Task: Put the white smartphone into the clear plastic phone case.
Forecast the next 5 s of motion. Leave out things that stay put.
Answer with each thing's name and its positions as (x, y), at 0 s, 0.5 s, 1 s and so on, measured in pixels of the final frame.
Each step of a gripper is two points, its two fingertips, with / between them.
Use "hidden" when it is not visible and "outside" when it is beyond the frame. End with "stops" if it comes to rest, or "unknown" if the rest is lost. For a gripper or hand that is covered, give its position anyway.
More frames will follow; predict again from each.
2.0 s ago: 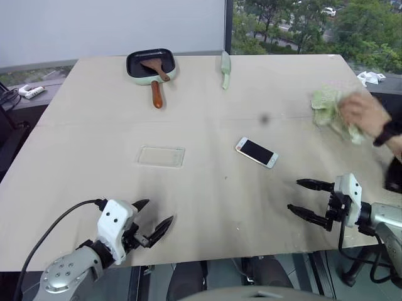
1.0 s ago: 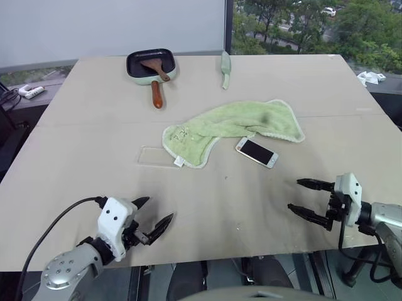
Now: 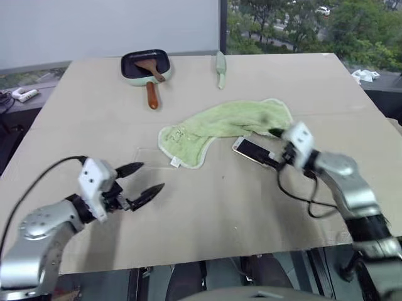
green towel: (225, 125) (227, 124) (266, 117) (324, 114) (335, 121) (342, 125) (342, 126) (341, 125) (337, 124) stops
clear plastic phone case: (158, 158) (158, 157) (158, 157) (158, 157) (161, 156) (166, 152) (184, 163) (224, 194) (221, 196) stops
white smartphone: (253, 151) (254, 151) (255, 150) (255, 150) (258, 151) (263, 152) (264, 152) (263, 152) (260, 152) (258, 151) (252, 161)
left gripper: (144, 164)/(165, 183) (137, 161)/(160, 180) (144, 151)/(167, 170) (156, 147)/(177, 167) (151, 153)/(169, 172) (159, 155)/(167, 169) (185, 171)/(187, 176) (226, 199)/(227, 211) (199, 161)/(208, 189) (168, 156)/(186, 181) (161, 174)/(175, 198)
right gripper: (269, 130)/(256, 157) (246, 121)/(240, 133) (283, 110)/(281, 113) (344, 110)/(337, 120) (311, 140)/(297, 163) (270, 159)/(260, 187) (279, 161)/(269, 192) (296, 171)/(289, 201) (284, 151)/(269, 172) (265, 146)/(256, 161) (253, 153)/(250, 171)

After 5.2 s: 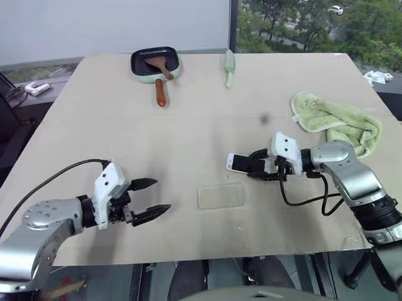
white smartphone: (249, 165) (249, 165) (248, 165) (248, 164) (249, 165) (248, 166) (243, 169) (240, 179) (239, 188) (235, 193) (232, 196)
left gripper: (158, 181)/(171, 205) (159, 173)/(172, 200) (164, 167)/(176, 195) (165, 165)/(176, 194) (163, 166)/(174, 195) (161, 167)/(172, 196) (160, 163)/(172, 191) (173, 155)/(184, 184) (195, 166)/(200, 180) (210, 184)/(211, 187) (219, 191)/(220, 194)
right gripper: (249, 156)/(247, 175) (249, 158)/(246, 181) (253, 156)/(249, 176) (255, 155)/(251, 174) (256, 157)/(252, 176) (257, 158)/(251, 177) (251, 160)/(249, 181) (246, 168)/(249, 191) (245, 175)/(248, 200) (242, 180)/(245, 205) (238, 182)/(242, 206)

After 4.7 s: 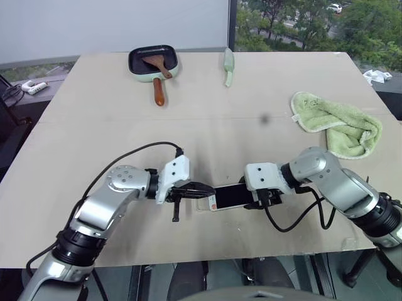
clear plastic phone case: (220, 198) (220, 198) (220, 197) (219, 197) (219, 197) (221, 197) (223, 197) (223, 197) (223, 197) (224, 196) (231, 191)
left gripper: (215, 189)/(215, 193) (220, 192)/(220, 195) (217, 196)/(217, 198) (219, 198)/(219, 200) (222, 199)/(222, 201) (223, 198)/(223, 200) (224, 194)/(224, 196) (216, 193)/(216, 195) (195, 197)/(195, 199) (192, 196)/(192, 198) (205, 189)/(205, 191)
right gripper: (240, 182)/(244, 207) (237, 182)/(241, 206) (237, 181)/(240, 205) (236, 182)/(239, 206) (236, 182)/(239, 206) (242, 180)/(245, 209) (256, 176)/(256, 206) (264, 176)/(262, 200) (264, 184)/(264, 195) (264, 187)/(264, 190) (258, 185)/(258, 188)

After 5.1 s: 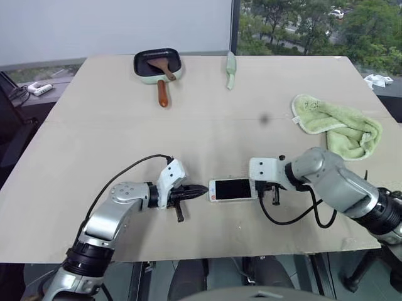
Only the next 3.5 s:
green towel: (338, 125) (338, 125) (340, 126) (338, 125) (334, 127) (331, 130) stops
left gripper: (208, 188)/(208, 190) (209, 184)/(209, 186) (215, 179)/(215, 181) (224, 182)/(224, 185) (225, 185)/(225, 187) (224, 186)/(224, 188) (224, 187)/(224, 190) (223, 189)/(223, 192)
right gripper: (256, 185)/(256, 187) (261, 180)/(261, 182) (249, 176)/(249, 179) (251, 179)/(251, 181) (249, 182)/(249, 184) (247, 187)/(247, 189) (246, 192)/(246, 194) (247, 194)/(247, 197)

